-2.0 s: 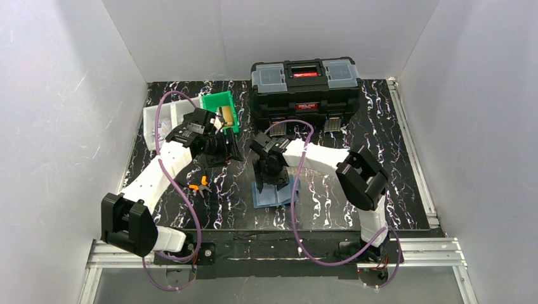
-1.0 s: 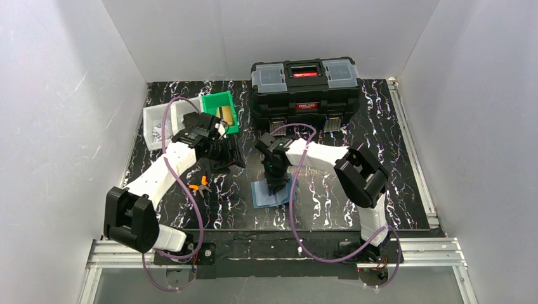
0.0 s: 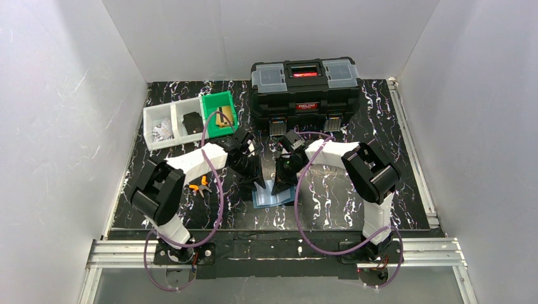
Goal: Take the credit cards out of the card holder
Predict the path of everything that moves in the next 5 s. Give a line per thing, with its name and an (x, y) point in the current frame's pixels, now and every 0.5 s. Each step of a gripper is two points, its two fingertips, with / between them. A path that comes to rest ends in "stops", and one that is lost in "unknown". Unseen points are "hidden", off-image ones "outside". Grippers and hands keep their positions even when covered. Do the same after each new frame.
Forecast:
robot's left gripper: (257, 189)/(265, 187) (257, 190)/(265, 188) (258, 189)/(266, 187) (260, 191)/(267, 190) (265, 192)/(270, 191) (267, 191)/(268, 191) (266, 190)/(267, 190) (273, 188)/(275, 187) (276, 187)/(283, 186) (279, 182)/(290, 179) (281, 183)/(295, 180)
robot's right gripper: (273, 194)/(273, 194) (273, 194)/(273, 194) (273, 194)/(273, 194) (273, 194)/(273, 194) (273, 194)/(273, 194) (275, 192)/(277, 193) (284, 185)/(287, 185) (288, 193)/(288, 193) (289, 193)/(289, 193) (292, 184)/(292, 184) (301, 176)/(302, 176)

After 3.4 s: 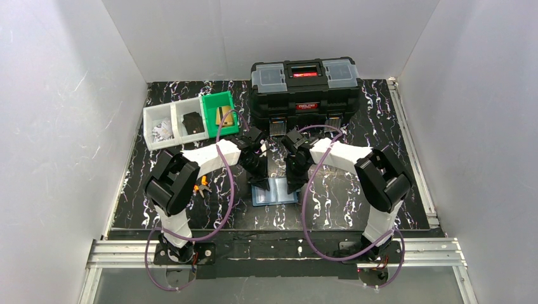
robot's left gripper: (268, 189)/(270, 189) (277, 187)/(281, 186) (277, 184)/(288, 181) (281, 181)/(293, 178) (282, 177)/(299, 173) (268, 166)/(285, 162) (248, 176)/(263, 171) (257, 181)/(260, 180) (260, 186)/(261, 186) (261, 189)/(262, 189) (265, 190)/(266, 190)
robot's right gripper: (289, 192)/(289, 192) (287, 194)/(287, 194) (290, 187)/(290, 187) (298, 179)/(298, 179) (301, 175)/(304, 175) (294, 171)/(305, 172) (276, 175)/(289, 175) (273, 185)/(280, 186) (274, 187)/(279, 189) stops

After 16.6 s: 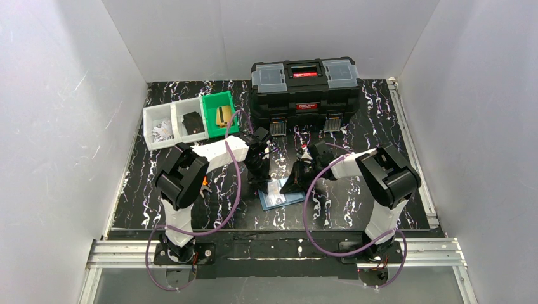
white credit card: (275, 192) (277, 192) (279, 192) (279, 192) (283, 191) (292, 189) (292, 172) (286, 161) (280, 154) (277, 151) hidden
robot's left gripper: (267, 193)/(268, 193) (267, 193)/(268, 193) (266, 193)/(267, 193) (265, 193)/(266, 193) (265, 193)/(266, 193) (264, 191)/(265, 191) (254, 160)/(267, 155) (269, 158)/(277, 149) (275, 151)/(277, 148) (261, 142)/(262, 141) (182, 123)/(183, 122)
robot's right gripper: (280, 192)/(281, 192) (285, 190)/(285, 190) (288, 189)/(288, 189) (282, 190)/(284, 191) (291, 189)/(291, 189) (301, 184)/(301, 184) (296, 166)/(296, 166) (286, 151)/(286, 151) (280, 148)/(280, 148) (279, 149)/(289, 161) (287, 160)/(301, 170)

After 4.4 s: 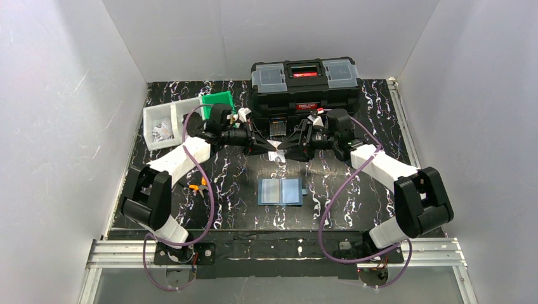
white credit card: (277, 151) hidden hidden hidden hidden hidden hidden hidden hidden (161, 129) (161, 129)
robot's left gripper: (275, 149)/(276, 149) (223, 127)/(224, 126) (165, 125)/(166, 125) (151, 114)/(152, 114) (147, 118)/(161, 115) (163, 121)/(180, 113) (207, 149)/(225, 143) (210, 162)/(227, 155) (212, 165)/(229, 158) (223, 169)/(240, 163) (250, 180)/(258, 177)
robot's right gripper: (278, 146)/(283, 155) (284, 156)/(297, 166) (289, 162)/(304, 171) (291, 163)/(307, 172) (292, 164)/(308, 172) (294, 165)/(312, 173) (273, 179)/(293, 182) (268, 190)/(285, 190) (266, 193)/(282, 191) (276, 193)/(278, 194) (277, 194)/(277, 194)

